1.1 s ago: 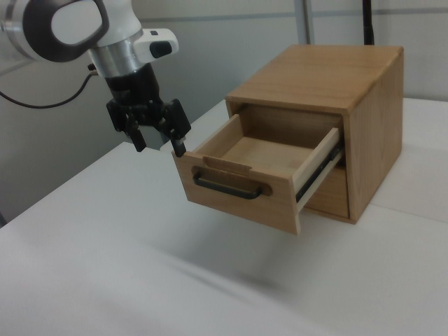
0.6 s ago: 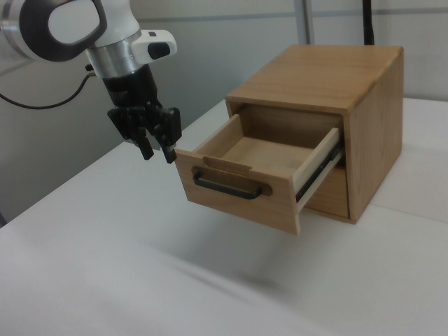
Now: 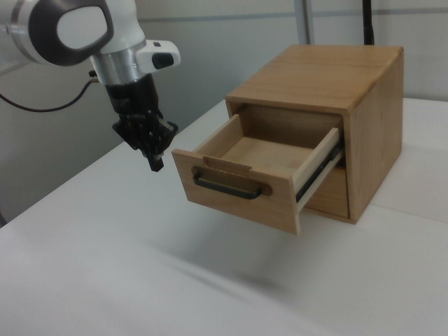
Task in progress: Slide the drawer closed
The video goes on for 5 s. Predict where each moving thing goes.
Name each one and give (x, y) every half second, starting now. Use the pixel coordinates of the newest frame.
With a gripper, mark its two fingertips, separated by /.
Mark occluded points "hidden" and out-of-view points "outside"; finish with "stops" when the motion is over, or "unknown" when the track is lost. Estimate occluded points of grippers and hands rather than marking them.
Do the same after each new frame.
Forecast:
wooden drawer with black handle: (257, 172) (258, 171) (260, 170) (265, 164) (277, 153) (281, 145) (285, 137) (286, 134) stops
gripper: (159, 168)/(159, 168) (181, 204)/(181, 204) (203, 201)/(203, 201) (217, 188)/(216, 188) (239, 166)/(238, 166) (264, 149)/(264, 149) (273, 146)/(273, 146) (272, 145)/(272, 145) (247, 148)/(246, 147) (195, 164)/(195, 164) (191, 168)/(183, 165)

